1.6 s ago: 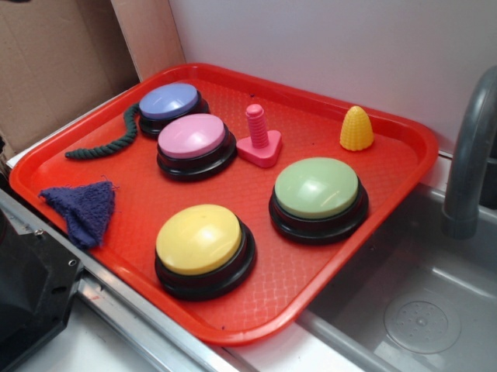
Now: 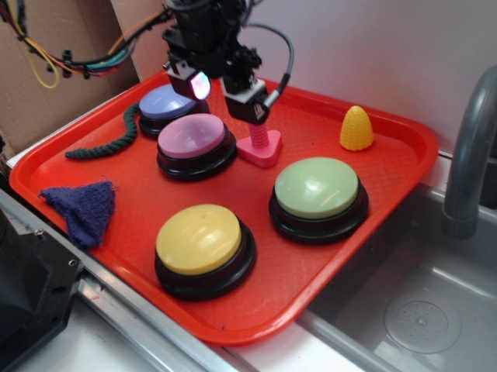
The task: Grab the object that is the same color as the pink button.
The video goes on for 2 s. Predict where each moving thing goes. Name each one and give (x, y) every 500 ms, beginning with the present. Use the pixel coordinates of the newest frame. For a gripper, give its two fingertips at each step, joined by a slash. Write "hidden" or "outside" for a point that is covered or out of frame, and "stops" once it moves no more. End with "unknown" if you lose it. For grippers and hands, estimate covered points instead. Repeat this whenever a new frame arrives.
pink plastic toy screw: (259, 139) (258, 137) (265, 126) (266, 98) (234, 46)
robot's right gripper: (205, 95)/(252, 110) (233, 116)/(277, 135) (261, 121)/(286, 133) (270, 105)/(295, 116) (231, 32)/(261, 36)

